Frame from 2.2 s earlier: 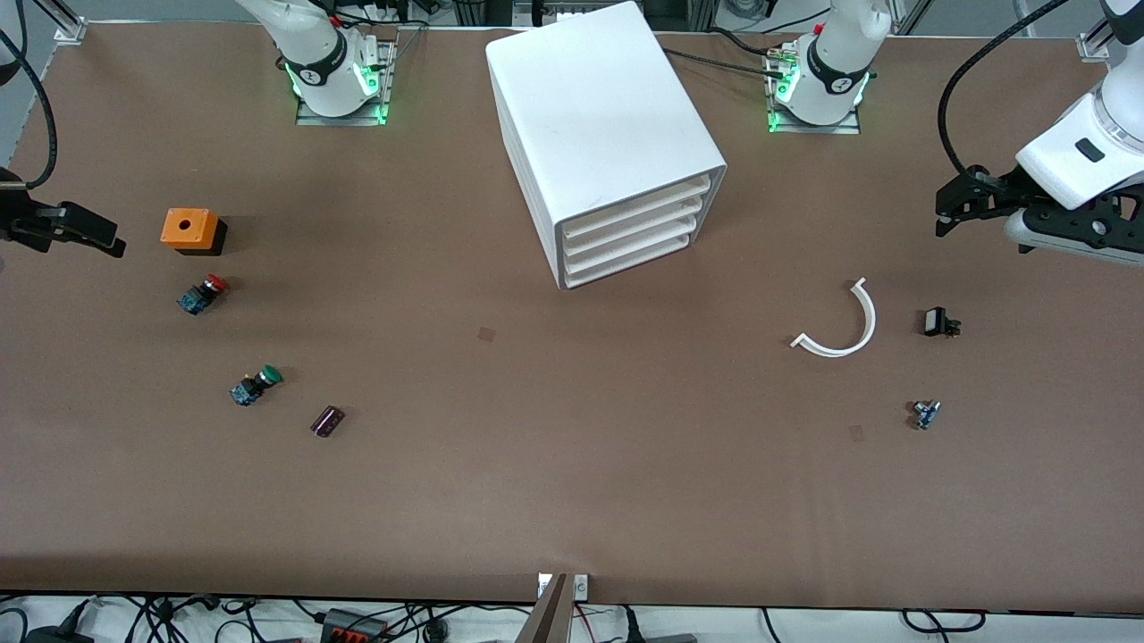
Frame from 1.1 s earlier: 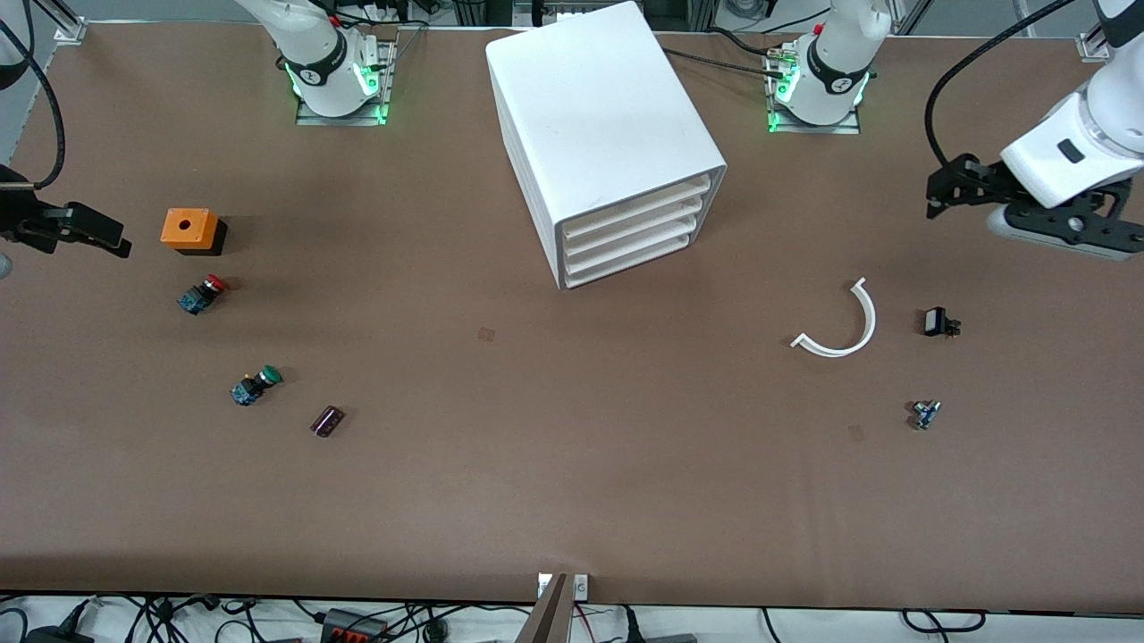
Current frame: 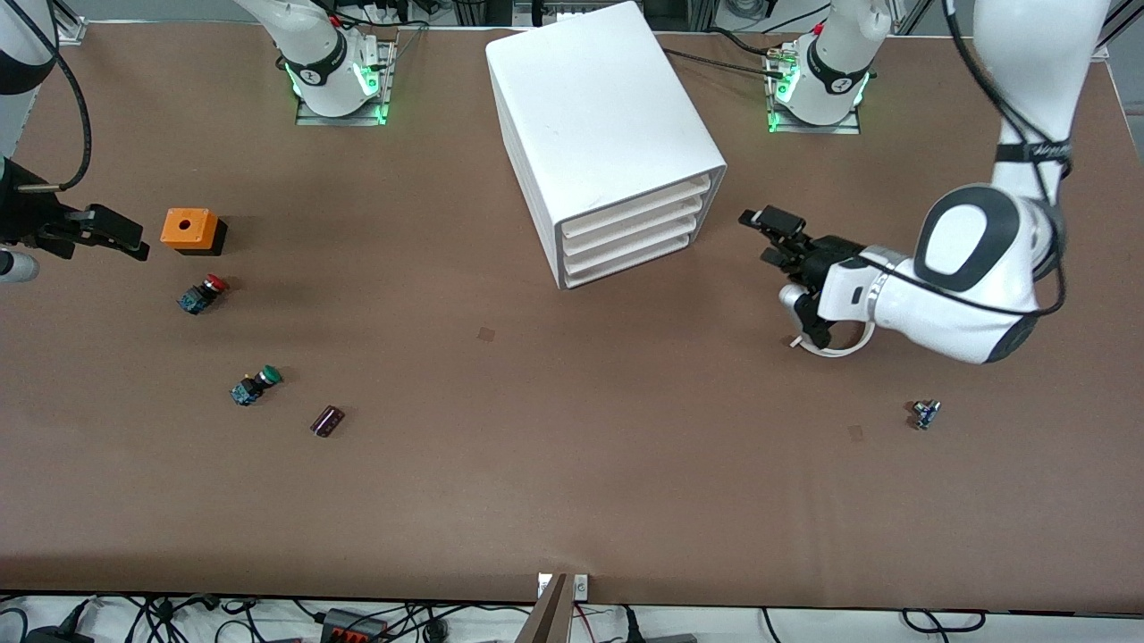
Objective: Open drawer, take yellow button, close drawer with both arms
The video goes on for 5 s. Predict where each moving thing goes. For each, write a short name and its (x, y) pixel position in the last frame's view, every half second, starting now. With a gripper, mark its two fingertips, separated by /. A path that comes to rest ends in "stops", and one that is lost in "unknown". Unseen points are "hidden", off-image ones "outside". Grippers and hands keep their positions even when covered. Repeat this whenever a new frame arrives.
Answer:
white drawer: (631, 195) (631, 195) (631, 195) (633, 199) (635, 204) (637, 209) (644, 223) (650, 237) (654, 246) stops
yellow push button: hidden hidden hidden hidden hidden (624, 203) (634, 223) (644, 242) (651, 255) stops
robot's left gripper: (741, 217)/(760, 252) (681, 215)/(679, 252) (664, 201)/(661, 227) (661, 186)/(657, 207) (658, 193)/(657, 197) (666, 217)/(665, 221) (688, 268)/(687, 272) (704, 279)/(703, 292) (771, 279)/(792, 294) (829, 287)/(879, 300) (850, 323)/(909, 330)
robot's right gripper: (76, 253)/(144, 255) (90, 259)/(157, 260) (91, 258)/(158, 259) (93, 262)/(159, 263) (101, 265)/(167, 266) (124, 292)/(190, 289) (230, 332)/(293, 319) (348, 339)/(407, 318) (474, 324)/(533, 300) (566, 299)/(625, 279) (614, 285)/(670, 265)

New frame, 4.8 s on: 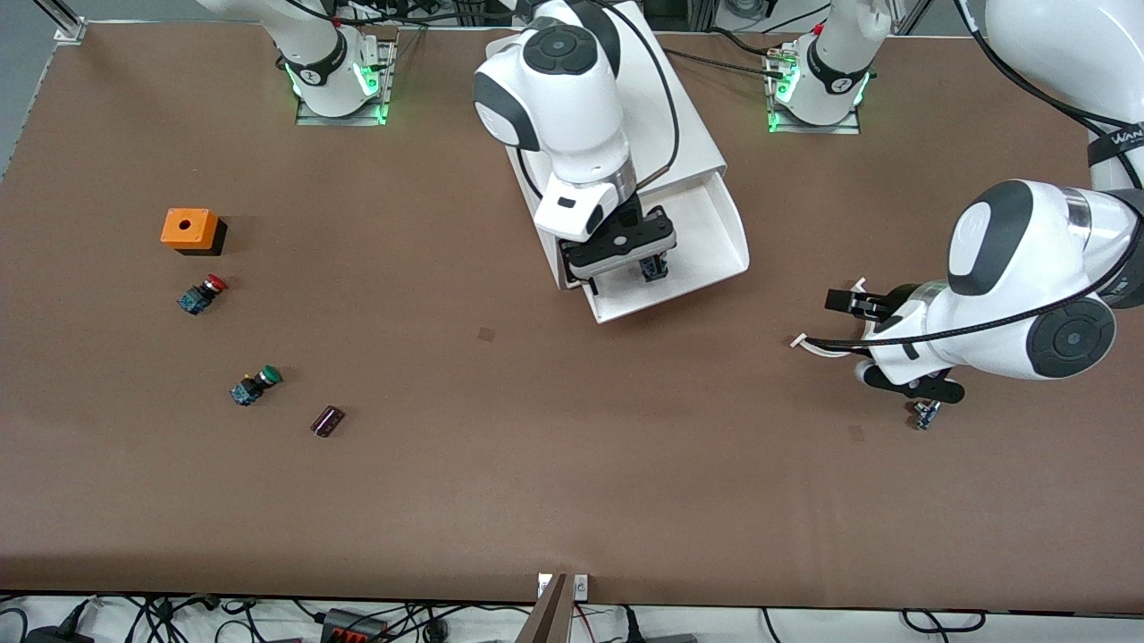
white drawer: (654, 246) (654, 246) (654, 246) (654, 246) (654, 246) (654, 246) (654, 246) (654, 246) (644, 225) (635, 204) (632, 197)
yellow push button: (651, 255) (651, 255) (651, 255) (651, 255) (628, 267) (577, 292) (465, 333) (356, 348) (321, 336) (331, 334) (345, 337)
robot's left gripper: (833, 302)/(890, 314) (857, 335)/(917, 339) (855, 335)/(915, 339) (853, 335)/(912, 339) (852, 335)/(911, 339) (847, 334)/(907, 339) (766, 346)/(823, 337) (688, 344)/(741, 331) (646, 287)/(697, 273) (624, 247)/(674, 235) (617, 230)/(666, 218)
robot's right gripper: (598, 292)/(656, 272) (623, 279)/(678, 258) (625, 278)/(678, 258) (635, 277)/(671, 263) (644, 274)/(667, 265) (605, 284)/(632, 277) (442, 355)/(469, 354) (332, 366)/(357, 365) (307, 351)/(332, 349) (322, 346)/(345, 343) (335, 350)/(356, 347)

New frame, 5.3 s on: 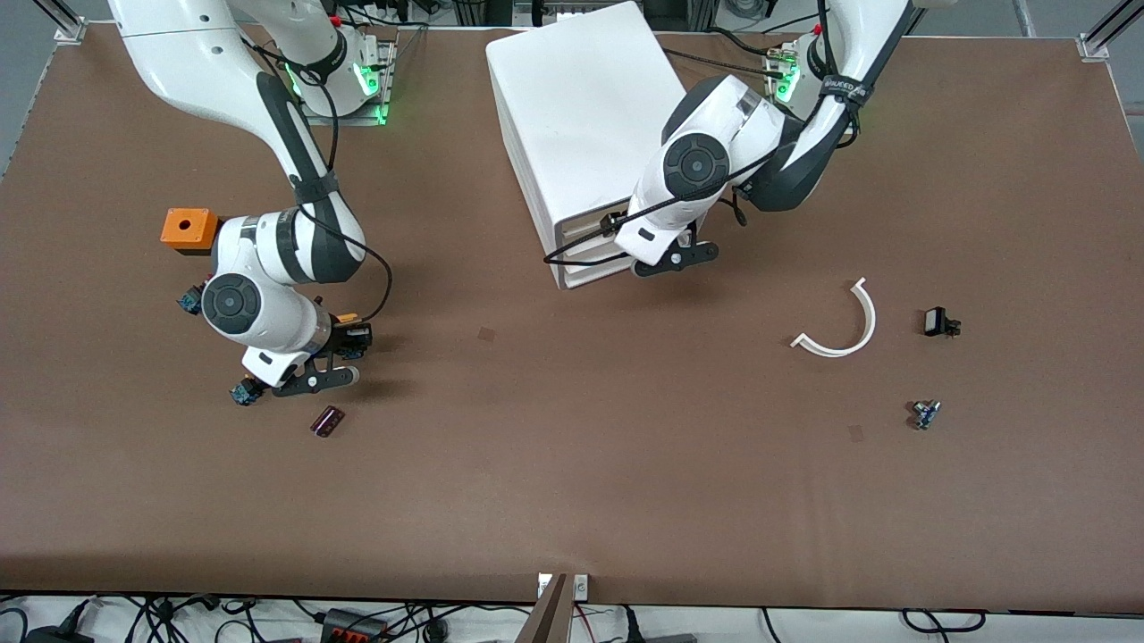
yellow push button: (350, 338) (363, 347) (375, 357) stops
robot's left gripper: (617, 229)/(666, 217) (681, 279)/(735, 273) (809, 294)/(874, 301) (941, 280)/(1014, 290) (956, 227)/(1032, 237) stops
robot's right gripper: (341, 351)/(361, 347) (360, 360)/(380, 356) (341, 378)/(382, 370) (291, 376)/(345, 370) (187, 348)/(251, 348) (63, 323)/(128, 331) (34, 287)/(102, 295) (53, 266)/(119, 273) (57, 244)/(124, 251) stops

